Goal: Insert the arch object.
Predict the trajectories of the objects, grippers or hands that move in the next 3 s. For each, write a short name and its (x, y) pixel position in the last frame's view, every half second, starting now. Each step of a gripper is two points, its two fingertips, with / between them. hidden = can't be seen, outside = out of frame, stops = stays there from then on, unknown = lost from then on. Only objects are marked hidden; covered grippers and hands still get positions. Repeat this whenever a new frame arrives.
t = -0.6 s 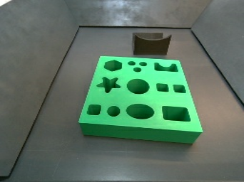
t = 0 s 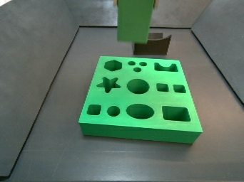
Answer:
green arch block: (134, 18) (144, 29) (153, 40) (162, 51) (171, 49) (172, 53) (169, 59)
robot gripper: (117, 7)/(154, 9) (127, 21)/(162, 23) (137, 35)/(170, 37) (148, 49)/(178, 51) (156, 48)/(185, 49) (158, 52)/(186, 54) (155, 59)/(182, 60)

